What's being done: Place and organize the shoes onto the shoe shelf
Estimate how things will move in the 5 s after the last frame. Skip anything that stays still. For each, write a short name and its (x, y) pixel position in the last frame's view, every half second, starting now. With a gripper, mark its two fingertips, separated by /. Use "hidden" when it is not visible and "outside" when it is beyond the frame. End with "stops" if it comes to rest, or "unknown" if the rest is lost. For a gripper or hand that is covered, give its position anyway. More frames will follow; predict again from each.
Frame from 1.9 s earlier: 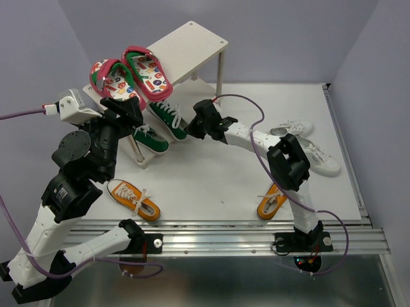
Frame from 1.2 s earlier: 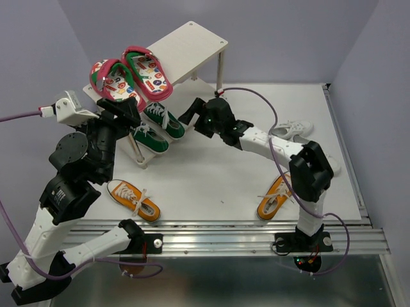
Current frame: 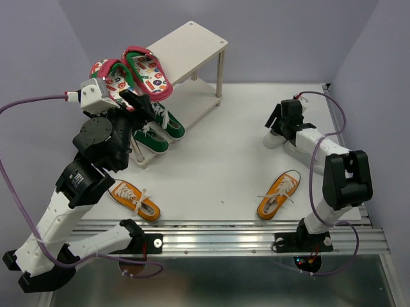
white sneaker: (287, 132) (287, 132) (234, 142) (234, 148) (234, 151) (233, 153) (231, 137) (206, 107) (189, 106) (180, 106) (181, 106)
robot's left gripper: (125, 102)/(148, 93) (125, 101)/(149, 92) (128, 101)/(151, 92) (133, 99)/(156, 91) (128, 99)/(152, 91) (121, 101)/(143, 91) (120, 101)/(143, 91) (120, 99)/(143, 89) (119, 100)/(141, 90) (112, 102)/(134, 92) (113, 102)/(135, 92)
robot's right gripper: (270, 122)/(283, 129) (269, 126)/(270, 126) (233, 140)/(233, 140) (232, 156)/(245, 151) (245, 147)/(259, 146) (242, 159)/(243, 159) (245, 142)/(245, 142) (220, 112)/(220, 112) (197, 102)/(197, 102) (186, 105)/(198, 103) (224, 100)/(241, 101)

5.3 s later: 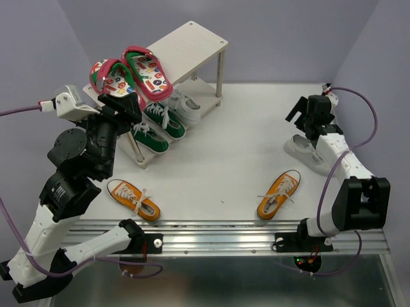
white sneaker: (313, 156) (308, 155) (276, 154) (231, 160) (231, 160) (230, 160) (227, 159) (227, 159) (229, 150) (230, 117) (217, 105)
robot's right gripper: (289, 115)/(307, 126) (285, 132)/(298, 141) (244, 138)/(244, 138) (218, 163)/(232, 154) (226, 161)/(243, 160) (229, 164)/(232, 164) (232, 157)/(241, 155) (231, 162)/(246, 160) (246, 160)/(246, 160) (242, 119)/(242, 119) (228, 104)/(228, 104)

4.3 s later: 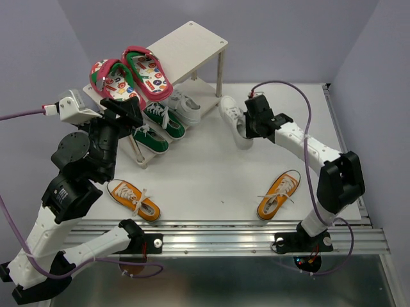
white sneaker: (236, 122) (223, 110) (210, 99) (202, 93) (201, 96) stops
orange sneaker: (279, 194) (279, 194) (279, 194) (279, 194) (279, 194) (279, 194) (279, 194) (279, 194) (278, 194) (277, 194) (239, 187)
robot's left gripper: (118, 105)/(140, 95) (116, 104)/(138, 95) (117, 105)/(139, 95) (112, 107)/(133, 98) (116, 107)/(137, 98) (122, 106)/(144, 97) (122, 106)/(144, 97) (131, 102)/(154, 94) stops
robot's right gripper: (249, 131)/(249, 131) (234, 111)/(234, 111) (223, 101)/(223, 101) (216, 98)/(216, 98) (204, 94)/(220, 92) (208, 95)/(227, 94) (242, 130)/(264, 134) (264, 176)/(283, 186) (264, 194)/(274, 199) (265, 198)/(267, 199) (230, 193)/(230, 193)

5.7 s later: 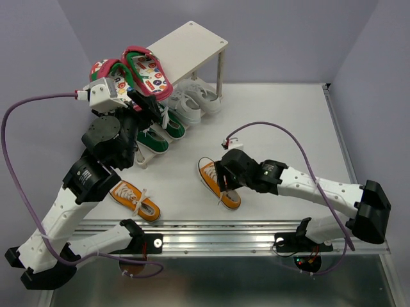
orange sneaker: (219, 183) (219, 183) (227, 166) (214, 94) (188, 47) (177, 43) (174, 40) (171, 44) (168, 49) stops
robot's left gripper: (132, 102)/(155, 94) (130, 102)/(153, 93) (115, 102)/(138, 92) (118, 100)/(143, 91) (114, 102)/(138, 92) (111, 105)/(135, 95) (107, 107)/(130, 96) stops
robot's right gripper: (218, 181)/(233, 176) (230, 197)/(242, 194) (245, 181)/(245, 181) (240, 113)/(240, 113) (214, 63)/(214, 63) (202, 64)/(202, 64) (199, 60)/(199, 60) (191, 47)/(203, 46) (192, 49)/(198, 48) (184, 50)/(206, 47) (194, 44)/(213, 45)

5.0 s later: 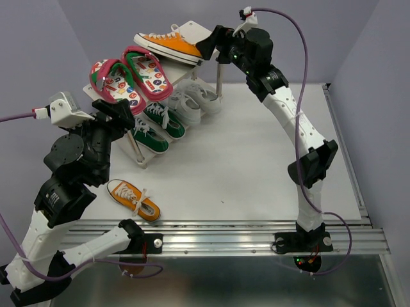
orange sneaker: (133, 200) (133, 200) (133, 200) (133, 200) (133, 200) (133, 200) (133, 200) (133, 200) (133, 200) (133, 200) (146, 201)
robot's left gripper: (107, 108)/(130, 97) (108, 108)/(131, 98) (110, 108)/(133, 97) (116, 107)/(139, 97) (113, 109)/(136, 98) (112, 109)/(135, 98) (111, 110)/(134, 100) (116, 106)/(139, 96) (107, 105)/(131, 94) (105, 107)/(130, 96) (103, 110)/(127, 98)
robot's right gripper: (194, 44)/(213, 45) (193, 48)/(198, 48) (204, 54)/(207, 53) (194, 58)/(198, 57) (185, 60)/(189, 58) (186, 58)/(190, 56) (174, 58)/(199, 50) (204, 79)/(230, 68) (173, 190)/(187, 176) (150, 205)/(163, 190) (153, 205)/(154, 203)

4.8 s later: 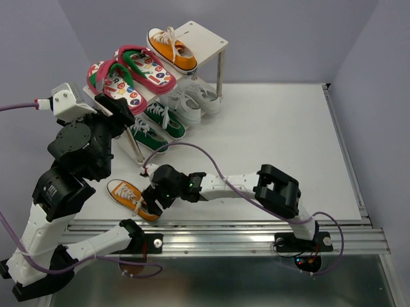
orange sneaker: (133, 200) (161, 203) (214, 181) (229, 175) (229, 175) (230, 173) (235, 150) (239, 98) (224, 56) (214, 42) (204, 29)
robot's left gripper: (103, 108)/(128, 97) (104, 110)/(128, 99) (115, 108)/(139, 98) (124, 106)/(148, 97) (126, 106)/(150, 97) (128, 107)/(151, 98) (117, 109)/(141, 99) (115, 111)/(138, 101) (112, 116)/(135, 105) (109, 117)/(132, 106) (107, 119)/(130, 108)
robot's right gripper: (149, 211)/(158, 199) (176, 196)/(176, 196) (241, 169)/(241, 169) (249, 177)/(250, 178) (242, 177)/(255, 178) (249, 184)/(249, 184) (255, 161)/(255, 161) (262, 112)/(262, 112) (250, 69)/(250, 69) (235, 52)/(235, 52) (228, 43)/(228, 43)

